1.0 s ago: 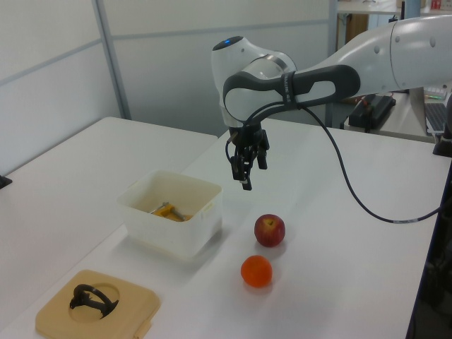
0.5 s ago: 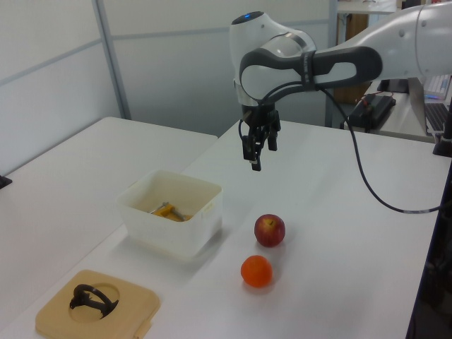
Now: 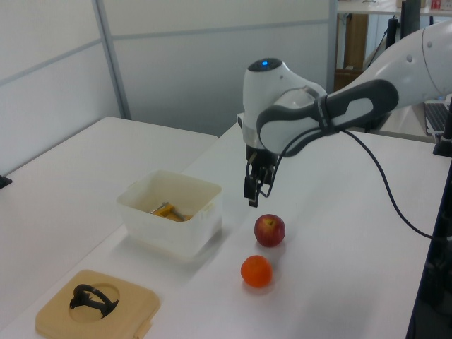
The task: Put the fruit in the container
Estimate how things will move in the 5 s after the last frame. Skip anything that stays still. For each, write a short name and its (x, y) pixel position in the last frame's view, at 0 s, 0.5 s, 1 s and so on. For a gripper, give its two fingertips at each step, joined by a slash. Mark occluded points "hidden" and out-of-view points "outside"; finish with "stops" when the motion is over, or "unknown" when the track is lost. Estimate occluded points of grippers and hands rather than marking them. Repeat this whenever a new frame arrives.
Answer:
red apple: (270, 230) (270, 230) (264, 221) (249, 201) (221, 180) (200, 186) (189, 203) (178, 201) (173, 202) (170, 204) (169, 203)
gripper: (267, 184)/(254, 205) (270, 207)/(259, 230) (275, 220)/(267, 243) (267, 208)/(258, 229) (229, 166)/(212, 180) (212, 176)/(192, 189) (226, 174)/(206, 189) (247, 200)/(232, 220) (259, 233)/(251, 260) (261, 246)/(257, 274) (263, 260)/(261, 287)

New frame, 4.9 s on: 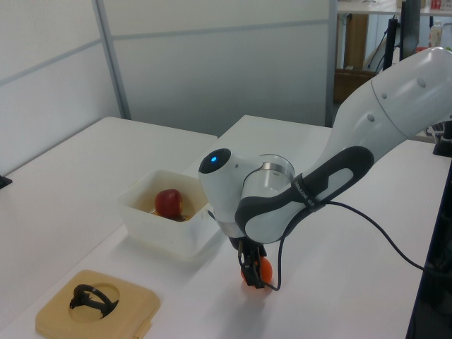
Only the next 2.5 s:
orange: (256, 271) (246, 263) (209, 187) (197, 199) (200, 209) (200, 209)
gripper: (262, 257)/(260, 286) (253, 253)/(250, 277) (220, 185)/(207, 201) (207, 184)/(188, 200) (223, 173)/(204, 191) (243, 172)/(228, 192)

